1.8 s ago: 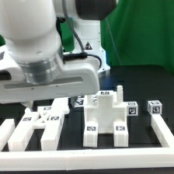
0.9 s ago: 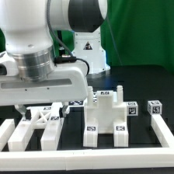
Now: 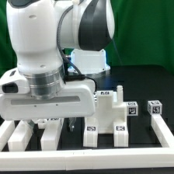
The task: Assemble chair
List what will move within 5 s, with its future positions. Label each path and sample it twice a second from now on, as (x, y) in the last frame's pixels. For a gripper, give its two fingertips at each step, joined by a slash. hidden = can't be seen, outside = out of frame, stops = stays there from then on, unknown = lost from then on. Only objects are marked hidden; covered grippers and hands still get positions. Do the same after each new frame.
white chair back: (40, 126) (40, 126) (40, 126) (32, 110) (51, 81) (76, 73) (87, 72) (103, 76) (105, 77) (104, 80) (103, 86)
gripper: (37, 133)/(65, 132) (42, 134)/(60, 133) (45, 134)/(57, 133) (38, 117)/(50, 116) (54, 84)/(67, 84) (82, 76)/(95, 75) (93, 74)/(107, 73) (111, 78)/(125, 77) (114, 80)/(127, 80) (113, 83)/(126, 82) (113, 88)/(126, 87)

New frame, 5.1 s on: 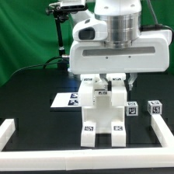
white chair back: (103, 87) (89, 97) (86, 99) stops
white chair seat: (103, 119) (90, 120) (86, 120) stops
gripper: (112, 90)/(125, 89) (95, 102)/(108, 101) (94, 102)/(107, 101) (86, 103)/(115, 101) (86, 103)/(115, 102) (93, 82)/(123, 80) (127, 76)/(156, 74) (135, 80)/(163, 78) (145, 91)/(170, 90) (146, 96)/(171, 95) (147, 110)/(171, 109)

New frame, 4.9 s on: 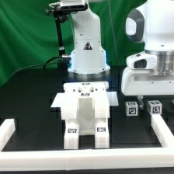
white tagged cube nut: (155, 107) (158, 107) (152, 92) (145, 76) (133, 63) (129, 62) (105, 68) (102, 72) (99, 80) (100, 81) (101, 81)
gripper: (147, 109)/(171, 108) (152, 110)/(166, 109) (154, 110)/(164, 109) (144, 86)/(155, 85) (128, 65)/(139, 64) (122, 65)/(133, 63) (98, 71)/(110, 69) (95, 74)/(107, 73) (92, 83)/(104, 82) (92, 84)/(104, 83) (95, 84)/(107, 83)

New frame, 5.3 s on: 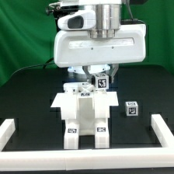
white chair back: (86, 98) (86, 98) (83, 99) (83, 99) stops
white chair seat: (86, 120) (86, 120) (84, 121) (83, 121) (83, 121) (83, 121) (83, 121) (82, 121) stops
white tagged cube nut: (101, 81) (101, 84) (99, 85) (98, 85) (97, 85) (98, 85) (98, 85) (96, 86) stops
gripper: (94, 84)/(106, 83) (94, 86)/(106, 85) (92, 87)/(104, 86) (85, 88)/(110, 86) (84, 88)/(112, 85) (89, 87)/(107, 85) (92, 87)/(104, 86) (90, 87)/(102, 87) (93, 87)/(102, 88) (85, 86)/(111, 86) (79, 88)/(108, 85)

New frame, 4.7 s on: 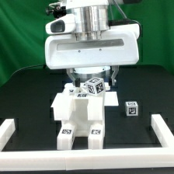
white chair back: (82, 99) (82, 99) (81, 99) (81, 99) (81, 99) (82, 100) (82, 100) (82, 100) (83, 100) (85, 100) (86, 100)
white chair seat: (82, 122) (82, 122) (81, 122) (81, 122) (81, 122) (81, 122) (82, 122) (82, 122) (83, 122) (85, 122) (86, 122)
white tagged cube nut: (95, 86) (95, 86) (96, 86) (95, 86) (96, 87) (96, 87) (97, 87) (97, 87) (98, 87) (100, 87) (101, 88)
gripper: (81, 87)/(109, 85) (81, 88)/(109, 85) (88, 87)/(101, 86) (89, 87)/(101, 87) (92, 87)/(100, 89) (92, 86)/(104, 89) (84, 87)/(112, 87) (84, 88)/(113, 87) (94, 87)/(106, 88) (97, 87)/(104, 89) (96, 87)/(106, 90)

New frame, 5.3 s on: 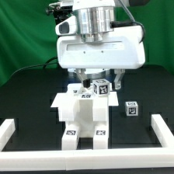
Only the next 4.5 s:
white chair back: (86, 100) (86, 100) (87, 100) (90, 100) (93, 100) (93, 100) (93, 100) (93, 100) (94, 100) (96, 101)
white chair seat: (86, 122) (86, 122) (87, 122) (91, 122) (94, 122) (94, 122) (94, 122) (94, 122) (94, 122) (97, 123)
white tagged cube nut: (101, 88) (101, 88) (101, 88) (105, 88) (108, 88) (108, 88) (108, 88) (109, 88) (108, 88) (111, 89)
gripper: (89, 87)/(113, 89) (87, 89)/(116, 88) (91, 89)/(112, 88) (100, 87)/(110, 89) (105, 88)/(112, 89) (92, 88)/(118, 88) (91, 88)/(120, 86) (99, 88)/(117, 87) (102, 88)/(115, 88) (106, 88)/(116, 89)

